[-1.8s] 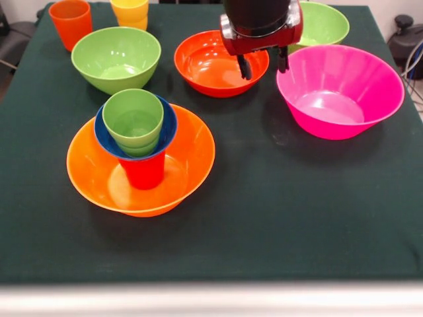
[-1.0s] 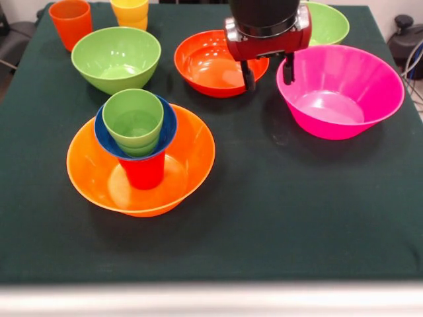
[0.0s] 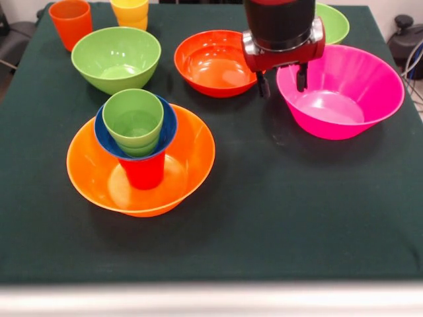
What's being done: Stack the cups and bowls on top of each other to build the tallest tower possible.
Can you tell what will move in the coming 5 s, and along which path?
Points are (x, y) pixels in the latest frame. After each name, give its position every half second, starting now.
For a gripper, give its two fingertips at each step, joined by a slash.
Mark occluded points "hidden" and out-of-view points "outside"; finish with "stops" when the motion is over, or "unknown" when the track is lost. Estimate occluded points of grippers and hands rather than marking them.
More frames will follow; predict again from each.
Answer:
large pink bowl: (339, 90) (341, 90) (339, 86) (336, 83) (337, 87) (338, 89) (339, 96) (330, 101) (328, 96) (327, 89) (311, 98)
gripper: (302, 90)/(274, 95) (304, 103)/(279, 109) (304, 108)/(281, 113) (300, 116)/(285, 119) (298, 117)/(298, 117) (296, 117)/(296, 117) (289, 104)/(289, 104) (278, 97)/(278, 97) (274, 92)/(274, 92) (270, 84)/(270, 84) (256, 94)/(256, 94)

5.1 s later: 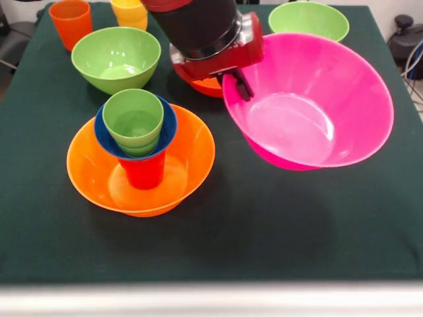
large pink bowl: (307, 100) (266, 114) (256, 111) (295, 89) (322, 59) (284, 75) (243, 87) (225, 93) (210, 79) (182, 65) (151, 75)
gripper: (249, 99)/(249, 99) (208, 118)/(208, 118) (189, 129)/(189, 129) (232, 96)/(232, 96) (259, 69)/(259, 69) (219, 84)/(219, 84) (186, 92)/(186, 92) (168, 99)/(168, 99) (155, 87)/(155, 87) (124, 73)/(124, 73) (86, 86)/(86, 86)

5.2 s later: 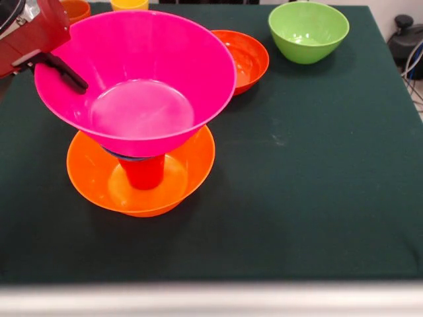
large pink bowl: (135, 81) (139, 81) (141, 75) (142, 71) (142, 72) (138, 69) (125, 64) (114, 62) (110, 61) (118, 59) (138, 49)
gripper: (84, 95)/(84, 95) (87, 96)/(87, 96) (89, 88)/(89, 88) (90, 86)/(90, 86) (90, 87)/(90, 87) (85, 85)/(85, 85) (74, 78)/(74, 78) (63, 76)/(63, 76) (61, 77)/(61, 77) (72, 76)/(72, 76) (92, 73)/(92, 73)

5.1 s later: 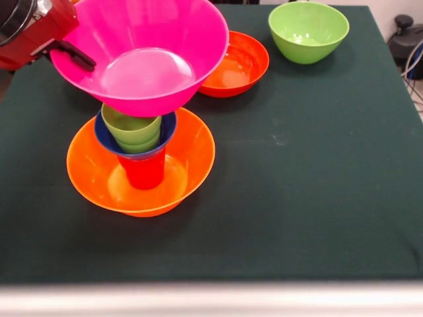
large pink bowl: (140, 48) (142, 47) (139, 50) (130, 58) (117, 65) (113, 67) (115, 67) (122, 64) (124, 63) (124, 63) (130, 62)
gripper: (92, 73)/(92, 73) (93, 72)/(93, 72) (92, 73)/(92, 73) (79, 78)/(79, 78) (63, 81)/(63, 81) (64, 82)/(64, 82) (66, 82)/(66, 82) (73, 81)/(73, 81) (75, 81)/(75, 81) (75, 81)/(75, 81) (88, 73)/(62, 89)

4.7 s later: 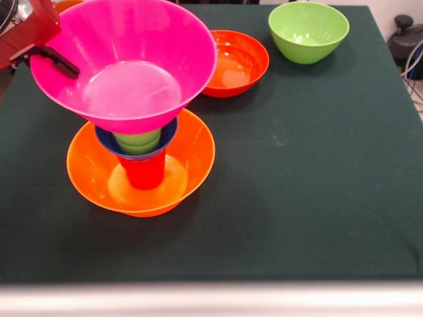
large pink bowl: (124, 63) (134, 62) (135, 62) (137, 62) (143, 62) (165, 64) (269, 97) (305, 109) stops
green cup: (133, 120) (136, 118) (136, 118) (137, 118) (140, 116) (150, 117) stops
gripper: (75, 81)/(75, 81) (88, 73)/(62, 89) (88, 73)/(62, 89) (84, 70)/(58, 86) (72, 46)/(45, 62) (64, 35)/(35, 52) (65, 40)/(34, 57) (69, 45)/(39, 62) (76, 51)/(45, 68) (91, 68)/(60, 85) (133, 96)/(100, 110)

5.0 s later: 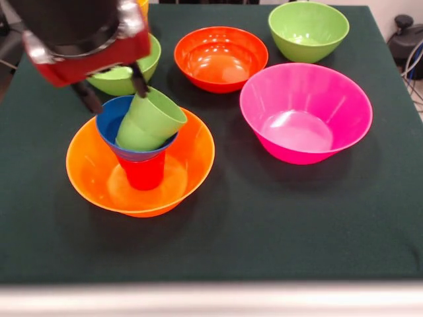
gripper: (148, 98)/(114, 110) (213, 91)/(177, 97) (209, 73)/(172, 77) (181, 78)/(144, 80) (167, 87)/(130, 88) (171, 96)/(134, 96) (183, 97)/(147, 97) (170, 103)/(133, 103) (165, 103)/(129, 103) (162, 101)/(125, 100) (163, 109)/(128, 109)

